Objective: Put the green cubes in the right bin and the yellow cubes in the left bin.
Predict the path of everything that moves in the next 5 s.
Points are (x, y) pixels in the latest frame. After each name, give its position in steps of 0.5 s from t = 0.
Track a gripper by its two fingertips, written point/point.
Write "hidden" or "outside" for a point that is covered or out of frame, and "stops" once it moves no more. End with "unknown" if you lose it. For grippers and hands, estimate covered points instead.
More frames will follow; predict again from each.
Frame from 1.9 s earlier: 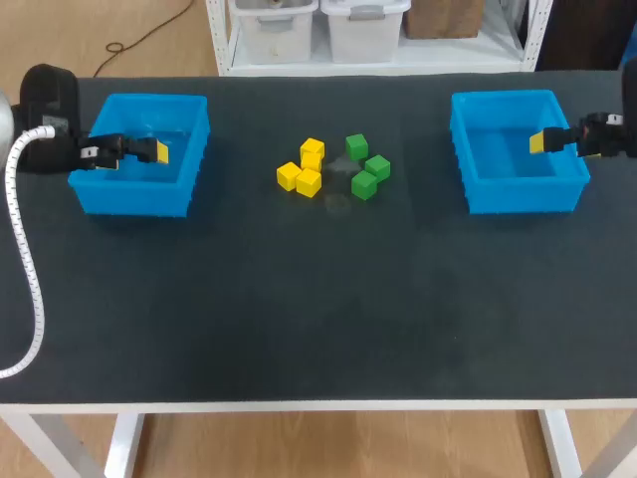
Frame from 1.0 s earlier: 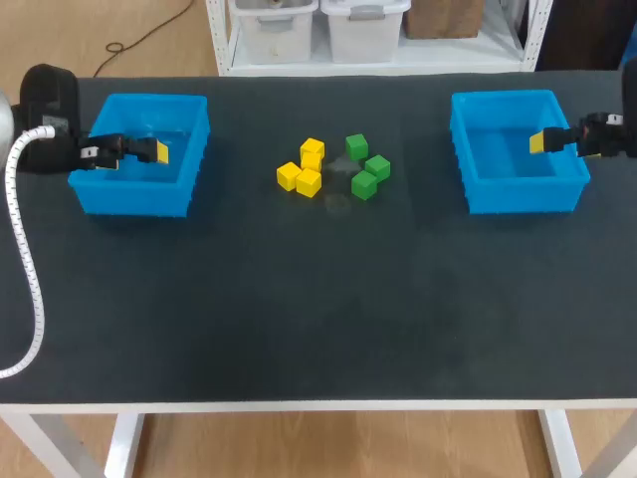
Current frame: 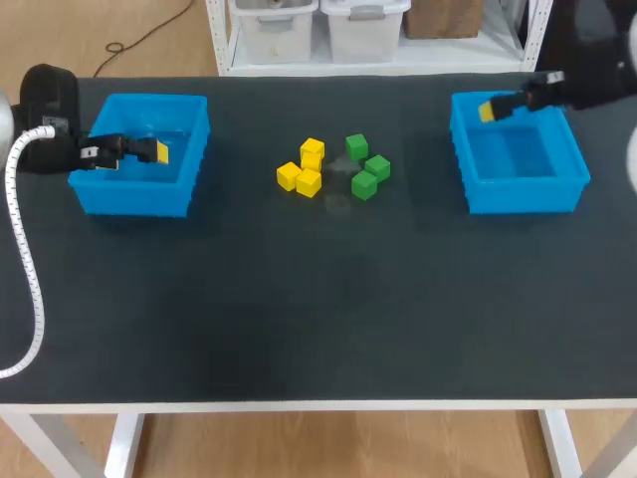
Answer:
green cube: (356, 146) (356, 146) (356, 146) (356, 146) (357, 148) (357, 148) (357, 148) hidden hidden (497, 66) (512, 102)
robot's right gripper: (484, 115)/(529, 105) (431, 123)/(469, 104) (392, 133)/(422, 105) (374, 154)/(398, 123) (355, 150)/(381, 121) (345, 150)/(374, 125) (342, 154)/(374, 129) (347, 149)/(360, 140) (365, 113)/(379, 105) (449, 64)/(467, 59) (507, 96)/(525, 93)

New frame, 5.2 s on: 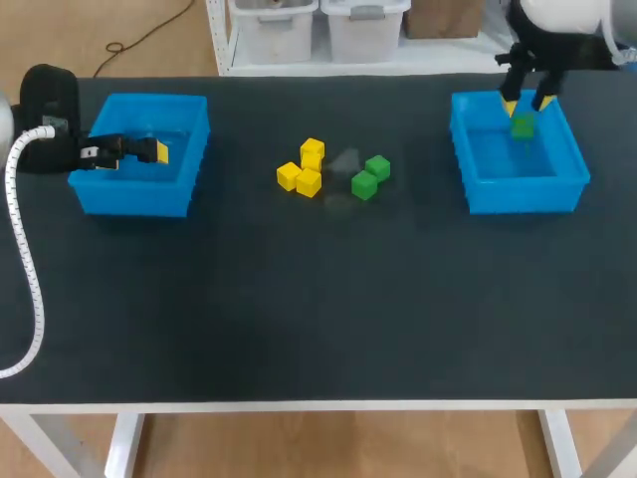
green cube: (377, 168) (377, 168) (377, 168) (377, 168) (377, 168) (377, 168) (377, 168) (386, 164) (441, 136) (497, 108) (506, 132)
robot's right gripper: (512, 112)/(535, 108) (471, 128)/(518, 114) (404, 152)/(442, 126) (376, 161)/(412, 134) (369, 156)/(405, 133) (371, 159)/(408, 138) (367, 165)/(403, 143) (377, 160)/(390, 152) (396, 115)/(410, 107) (487, 102)/(505, 96) (488, 122)/(521, 111)

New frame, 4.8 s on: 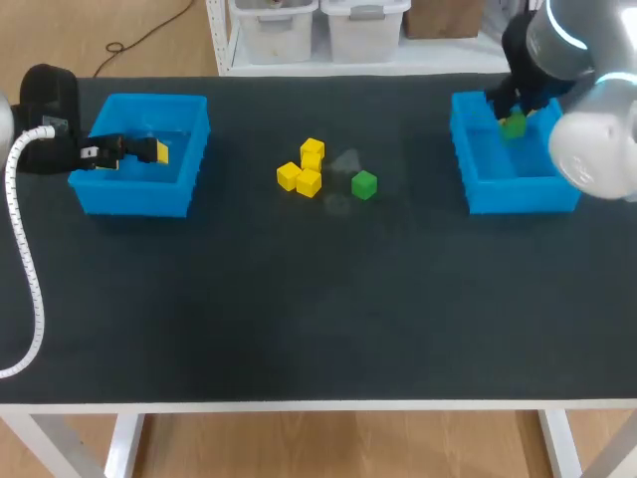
green cube: (514, 124) (494, 142) hidden hidden hidden hidden hidden (486, 149) stops
green cube: (364, 185) (364, 185) (364, 185) (364, 185) (364, 185) (369, 178) (402, 146) (480, 108) (493, 157) (488, 169) (487, 169)
robot's left gripper: (117, 164)/(163, 158) (117, 164)/(163, 158) (117, 164)/(163, 158) (117, 164)/(163, 158) (117, 164)/(163, 158) (117, 164)/(163, 158) (117, 164)/(163, 158) (117, 164)/(163, 158) (117, 164)/(163, 158) (117, 164)/(163, 158) (132, 144)/(179, 152)
robot's right gripper: (503, 118)/(524, 112) (451, 128)/(499, 103) (388, 167)/(428, 137) (358, 172)/(396, 145) (348, 190)/(385, 163) (356, 182)/(373, 169) (373, 135)/(387, 126) (477, 99)/(495, 94) (494, 103)/(517, 97) (488, 114)/(542, 99) (489, 115)/(544, 100)

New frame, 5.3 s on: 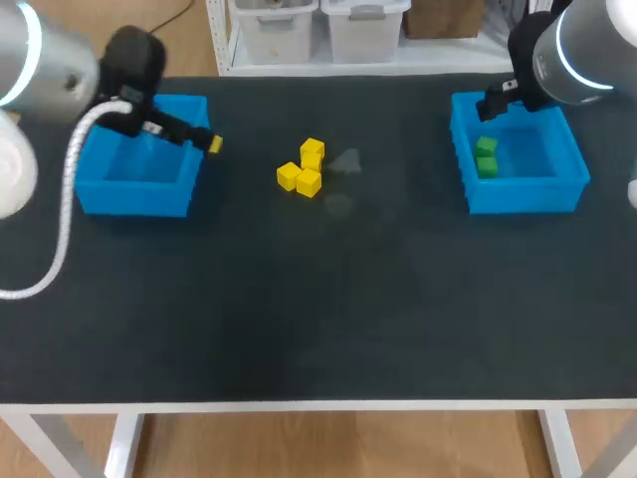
yellow cube: (313, 150) (313, 150) (313, 150) (313, 150) (312, 150) (307, 132) (246, 96) (165, 114) (145, 163) (150, 180) (150, 180)
robot's left gripper: (171, 126)/(216, 147) (242, 123)/(290, 138) (286, 137)/(332, 155) (296, 145)/(340, 162) (296, 146)/(334, 161) (300, 144)/(315, 149) (241, 93)/(259, 97) (147, 108)/(167, 111) (123, 143)/(160, 147) (216, 131)/(265, 150) (261, 141)/(299, 170)

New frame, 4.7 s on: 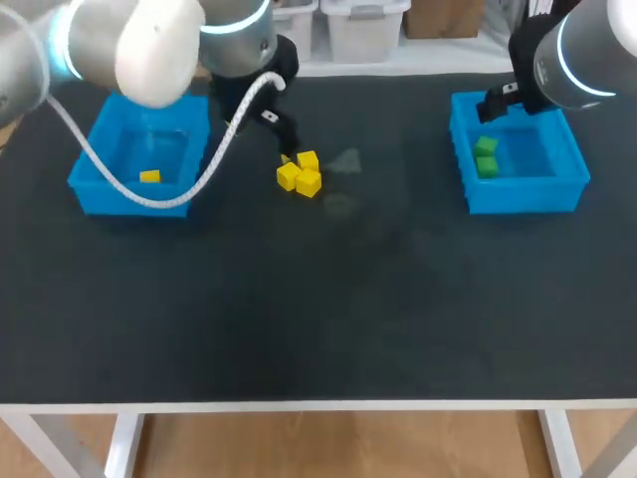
yellow cube: (309, 163) (309, 163) (308, 163) (307, 162) (298, 156) (234, 107) (150, 147) hidden hidden hidden hidden
robot's left gripper: (240, 134)/(284, 159) (270, 146)/(308, 173) (283, 141)/(321, 168) (288, 148)/(320, 170) (292, 150)/(305, 157) (222, 100)/(238, 104) (116, 108)/(135, 110) (153, 132)/(203, 145) (225, 136)/(269, 157) (236, 137)/(274, 165) (258, 144)/(296, 168)

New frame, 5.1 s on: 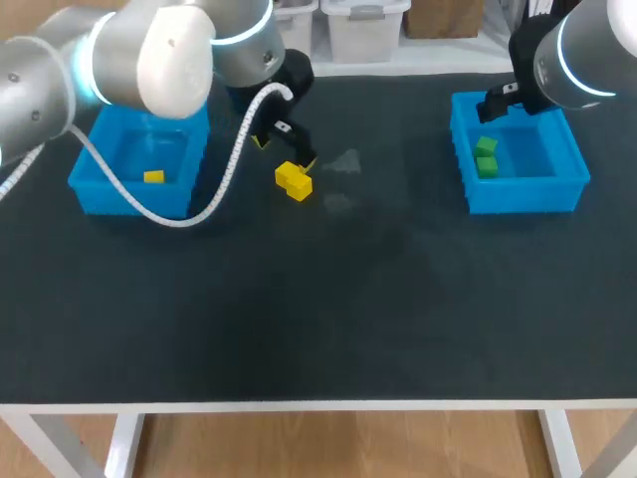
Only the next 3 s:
yellow cube: (288, 175) (288, 175) (288, 175) (288, 175) (275, 172) (208, 154) (140, 136)
yellow cube: (300, 187) (300, 187) (300, 187) (300, 187) (287, 182) (223, 161) (160, 140)
robot's left gripper: (265, 147)/(303, 171) (272, 163)/(307, 190) (273, 165)/(309, 190) (277, 171)/(313, 197) (279, 169)/(306, 186) (232, 112)/(265, 125) (119, 115)/(158, 120)

